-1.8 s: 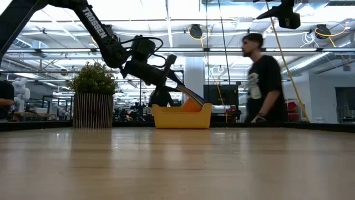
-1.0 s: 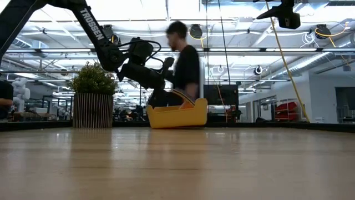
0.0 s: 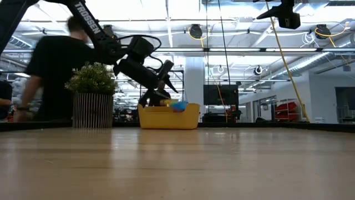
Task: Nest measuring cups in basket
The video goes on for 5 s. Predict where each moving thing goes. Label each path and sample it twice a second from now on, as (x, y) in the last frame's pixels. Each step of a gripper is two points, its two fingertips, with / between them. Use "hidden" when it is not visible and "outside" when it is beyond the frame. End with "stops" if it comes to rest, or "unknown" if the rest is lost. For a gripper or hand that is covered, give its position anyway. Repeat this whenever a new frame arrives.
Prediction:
stack of colorful measuring cups: (176, 108) (172, 109) (171, 110) (171, 110) (170, 110) (170, 111) (169, 111) stops
robot's left gripper: (174, 99)/(179, 92) (168, 90)/(174, 83) (168, 80)/(175, 73) (185, 98)/(193, 94) (185, 102)/(193, 101) (172, 107)/(180, 107) (162, 112)/(170, 113) (164, 91)/(173, 90) (171, 100)/(178, 98) (175, 113)/(176, 113) (168, 111)/(169, 111)
robot's right gripper: (255, 3)/(258, 18) (255, 3)/(258, 17) (255, 3)/(258, 17) (255, 3)/(258, 18) outside/(259, 15) outside/(259, 15) outside/(259, 15) (256, 0)/(259, 15) outside/(259, 15) outside/(260, 8) (260, 1)/(260, 5)

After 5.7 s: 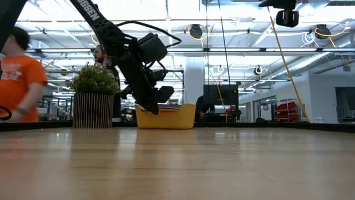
robot's left gripper: (158, 113)/(158, 113) (156, 113)/(157, 113) (157, 99)/(158, 99) (149, 111)/(150, 111) (162, 73)/(162, 72) (134, 49)/(134, 47) (143, 48)/(143, 48) (135, 53)/(135, 53) (127, 57)/(127, 56) (124, 61)/(124, 61) (123, 68)/(123, 68)
robot's right gripper: (260, 1)/(260, 5) (261, 2)/(261, 6) (261, 2)/(261, 6) outside/(263, 3) outside outside (260, 5)/(260, 5) (253, 26)/(253, 26) (254, 46)/(254, 46) (255, 48)/(255, 48) (255, 55)/(255, 55)

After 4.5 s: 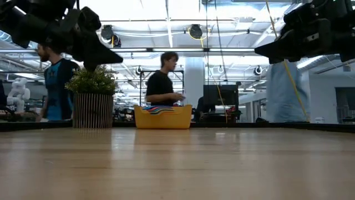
robot's left gripper: (124, 59)/(124, 58) (123, 68)/(123, 68) (115, 67)/(115, 66) (107, 69)/(107, 69) (105, 74)/(105, 74) (104, 76)/(104, 76) (105, 77)/(105, 77) (105, 77)/(105, 77) (104, 80)/(104, 80) (103, 78)/(103, 78) (101, 70)/(101, 70)
robot's right gripper: (255, 48)/(255, 48) (255, 55)/(255, 55) (255, 54)/(255, 54) (261, 56)/(261, 56) (262, 53)/(262, 53) (272, 36)/(272, 36) (275, 49)/(275, 49) (280, 52)/(280, 52) (281, 53)/(281, 53) (280, 60)/(280, 60) (284, 52)/(284, 52)

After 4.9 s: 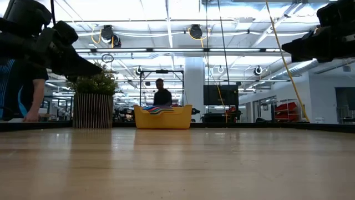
robot's left gripper: (102, 70)/(102, 70) (102, 71)/(102, 71) (100, 64)/(100, 64) (95, 51)/(95, 51) (86, 43)/(86, 43) (82, 46)/(82, 46) stops
robot's right gripper: (284, 51)/(284, 51) (283, 54)/(283, 54) (277, 58)/(277, 58) stops

